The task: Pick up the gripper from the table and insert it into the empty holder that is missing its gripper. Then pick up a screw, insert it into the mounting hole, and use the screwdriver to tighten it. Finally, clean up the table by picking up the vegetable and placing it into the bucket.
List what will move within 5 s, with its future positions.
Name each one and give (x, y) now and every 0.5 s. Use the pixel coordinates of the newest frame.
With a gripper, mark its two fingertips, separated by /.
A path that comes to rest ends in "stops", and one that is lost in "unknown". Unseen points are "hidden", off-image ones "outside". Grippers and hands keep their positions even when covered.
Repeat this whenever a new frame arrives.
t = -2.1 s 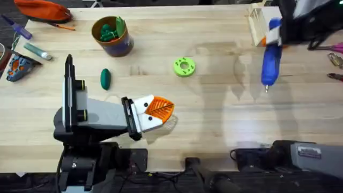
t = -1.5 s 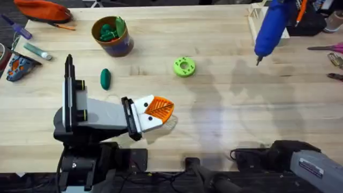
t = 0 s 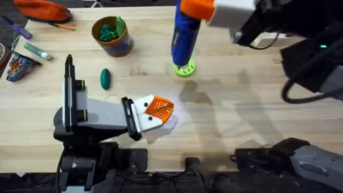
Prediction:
blue electric screwdriver: (188, 22) (173, 32) (152, 35) (146, 42) (139, 47) (131, 51) (124, 54) (121, 56) (120, 58) stops
robot's right gripper: outside (160, 23)/(160, 23) (138, 32)/(138, 32) (131, 46)/(131, 46) (120, 53)/(120, 53) (110, 63)/(110, 63) (110, 64)/(110, 64) (110, 64)/(110, 64) (110, 64)/(110, 64) (108, 69)/(108, 69) (108, 70)/(108, 70)

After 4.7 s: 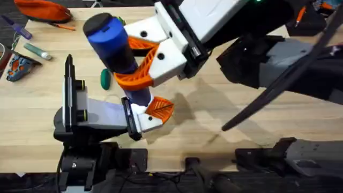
blue electric screwdriver: (119, 60) (119, 61) (119, 61) (119, 62) (119, 62) (106, 39) (156, 31) (188, 39) (221, 48) (233, 56) (231, 61)
robot's right gripper: (108, 69)/(108, 69) (108, 70)/(108, 70) (108, 71)/(108, 71) (109, 72)/(109, 72) (109, 72)/(109, 72) (89, 44)/(89, 44) (140, 9)/(140, 9) (202, 10)/(202, 10) (225, 40)/(225, 40) (218, 65)/(218, 65) (222, 75)/(219, 58)

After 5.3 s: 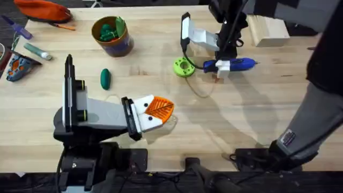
robot's left gripper: (175, 106)/(175, 106) (175, 106)/(175, 106) (175, 106)/(175, 106) (175, 106)/(175, 106) (169, 91)/(181, 121) (153, 77)/(172, 96) (103, 55)/(137, 63) (93, 51)/(125, 53) (77, 68)/(107, 66) (88, 72)/(113, 70) (92, 76)/(115, 76)
robot's right gripper: (220, 74)/(218, 55) (217, 44)/(222, 13) (241, 29)/outside (250, 45)/(287, 25) (236, 66)/(266, 51) stops

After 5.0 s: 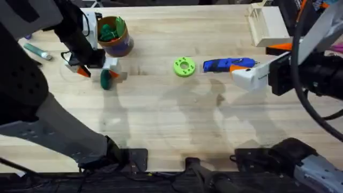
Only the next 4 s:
dark green toy cucumber: (106, 79) (103, 79) (91, 63) (84, 37) (102, 28) (113, 23) (116, 23) (118, 23) (120, 24)
small bucket of toy vegetables: (113, 36) (113, 36) (113, 36) (112, 36) (112, 36) (113, 36) (116, 35) (119, 34) (121, 33)
robot's left gripper: (92, 76)/(115, 76) (105, 79)/(105, 79) (103, 74)/(103, 74) (74, 6)/(74, 6) (104, 6)/(104, 6) (117, 17)/(117, 17) (107, 21)/(123, 19) (98, 17)/(122, 15) (67, 5)/(103, 4)

